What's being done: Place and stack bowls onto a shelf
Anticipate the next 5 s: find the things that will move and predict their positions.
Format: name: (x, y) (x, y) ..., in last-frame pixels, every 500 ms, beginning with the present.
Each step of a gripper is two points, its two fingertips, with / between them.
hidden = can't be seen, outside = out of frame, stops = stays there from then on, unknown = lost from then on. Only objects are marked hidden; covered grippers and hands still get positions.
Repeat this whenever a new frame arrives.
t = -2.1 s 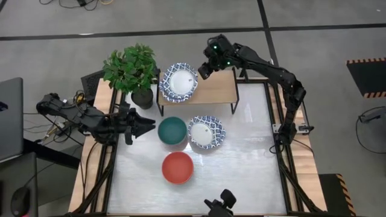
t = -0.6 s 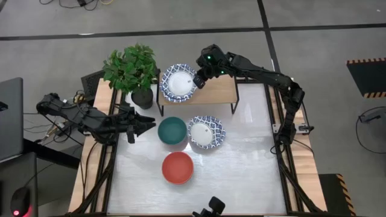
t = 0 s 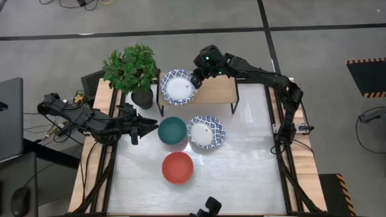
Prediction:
robot's left gripper: (157, 122)/(158, 125) (157, 122)/(158, 125) (157, 124)/(158, 127) (157, 126)/(158, 130) (162, 138)/(164, 142) (161, 144)/(161, 148) (160, 148)/(160, 153) (159, 153)/(158, 158) (149, 142)/(148, 147) (146, 130)/(146, 136) (145, 131)/(145, 137)
robot's right gripper: (191, 75)/(193, 72) (192, 76)/(194, 74) (196, 87)/(198, 84) (204, 82)/(206, 79) (221, 103)/(222, 99) (226, 115)/(228, 111) (219, 130)/(221, 125) (215, 146)/(217, 138) (209, 142)/(210, 135) (201, 143)/(202, 135) (198, 147)/(200, 140)

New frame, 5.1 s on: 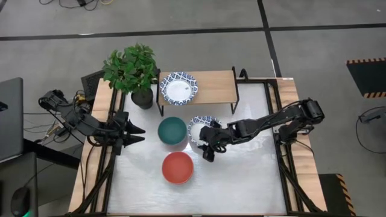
blue patterned paper bowl: (205, 132) (205, 132) (205, 132) (206, 131) (207, 130) (207, 130) (207, 130) (207, 129) (207, 126) (201, 118) (196, 110)
robot's left gripper: (145, 132)/(145, 138) (145, 127)/(146, 132) (145, 127)/(146, 132) (145, 126)/(146, 132) (145, 126)/(146, 131) stops
robot's right gripper: (197, 147)/(199, 140) (200, 146)/(202, 138) (200, 145)/(202, 136) (199, 152)/(200, 144) (199, 149)/(202, 141) (199, 146)/(201, 140) (199, 146)/(201, 140) (199, 144)/(201, 139) (201, 143)/(201, 143) (203, 142)/(203, 142) (201, 136)/(201, 136)

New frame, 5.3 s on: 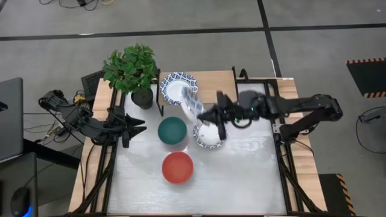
blue patterned paper bowl: (192, 105) (176, 80) (177, 82) (179, 83) (181, 87) stops
robot's right gripper: (197, 115)/(197, 115) (176, 91)/(176, 91) (176, 92)/(176, 92) (178, 92)/(178, 92) (180, 99)/(180, 97) (180, 98)/(180, 90) (180, 99)/(181, 96) (181, 100)/(181, 98) (202, 136)/(202, 131) (209, 153)/(210, 143) (210, 152)/(210, 144)

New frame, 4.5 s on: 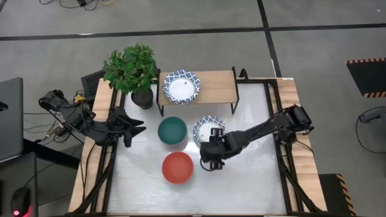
blue patterned paper bowl: (210, 132) (210, 132) (209, 132) (204, 135) (194, 104) (182, 76) (177, 69) (177, 68) (176, 69) (177, 71) (178, 78)
robot's right gripper: (209, 153)/(210, 143) (210, 152)/(210, 144) (211, 147)/(211, 146) (212, 149)/(212, 149) (202, 110)/(202, 110) (187, 84)/(187, 84) (182, 85)/(182, 84) (182, 83)/(183, 82) (182, 84)/(183, 83) (182, 85)/(182, 84) (183, 88)/(183, 84)

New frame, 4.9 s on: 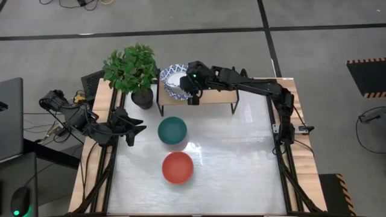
dark green bowl: (173, 131) (173, 131) (173, 131) (173, 131) (173, 131) (173, 131) (173, 131) (173, 131) (173, 131) (174, 130) (180, 128)
robot's left gripper: (143, 122)/(146, 126) (143, 120)/(146, 124) (144, 125)/(146, 129) (145, 132)/(147, 137) (148, 140)/(149, 145) (140, 133)/(140, 138) (138, 129)/(137, 134) (137, 126)/(138, 131) stops
robot's right gripper: (182, 87)/(183, 84) (183, 92)/(184, 83) (187, 94)/(188, 82) (207, 123)/(208, 111) (208, 154)/(206, 142) (220, 139)/(220, 127) (199, 132)/(202, 123) (187, 135)/(193, 128) (182, 126)/(188, 119) (183, 127)/(188, 121) (186, 122)/(187, 122)

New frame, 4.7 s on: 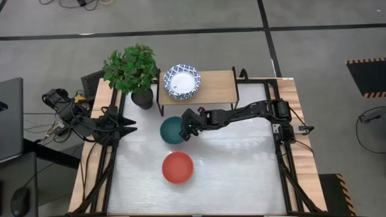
dark green bowl: (174, 130) (183, 127) (192, 123) (201, 113) (208, 99) (216, 85) (216, 81) stops
robot's left gripper: (136, 123)/(137, 128) (136, 122)/(137, 127) (136, 122)/(137, 127) (136, 122)/(137, 127) (135, 117)/(137, 121) (135, 114)/(137, 118) (134, 114)/(137, 117) (134, 115)/(137, 120) (134, 117)/(137, 122) stops
robot's right gripper: (184, 125)/(187, 122) (187, 120)/(187, 120) (198, 118)/(198, 118) (218, 88)/(219, 88) (229, 73)/(230, 73) (227, 76)/(228, 76) (225, 75)/(227, 74) (220, 66)/(227, 64) (205, 88)/(210, 83) (204, 122)/(211, 118) (201, 132)/(208, 129)

